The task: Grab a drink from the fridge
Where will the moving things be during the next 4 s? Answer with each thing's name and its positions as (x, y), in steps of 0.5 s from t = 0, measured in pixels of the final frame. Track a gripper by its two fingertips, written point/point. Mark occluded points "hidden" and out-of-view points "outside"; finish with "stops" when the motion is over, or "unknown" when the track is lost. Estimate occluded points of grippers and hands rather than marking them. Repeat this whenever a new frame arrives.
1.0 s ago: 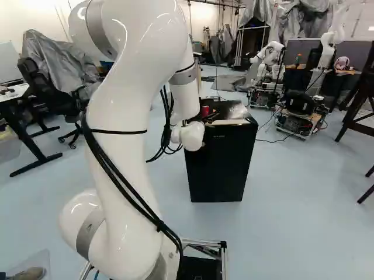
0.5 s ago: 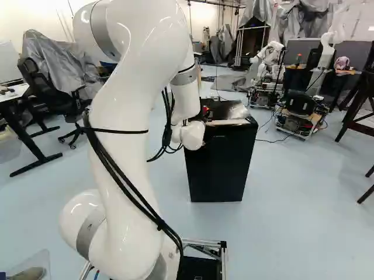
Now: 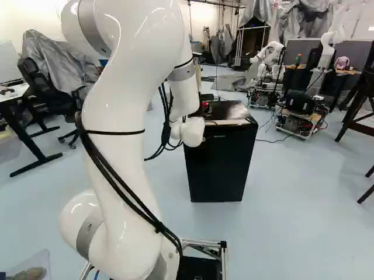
red drink can: (205, 107) (203, 103) (199, 104) (195, 106) (186, 112) (178, 121) (174, 130) (172, 133) (171, 134)
black robot gripper: (200, 108)/(209, 108) (199, 104)/(207, 105) (195, 105)/(204, 106) (191, 107)/(200, 108) (181, 113)/(192, 114) (172, 122)/(184, 122) (168, 129)/(180, 130) (166, 133)/(178, 133) (165, 134)/(178, 135)

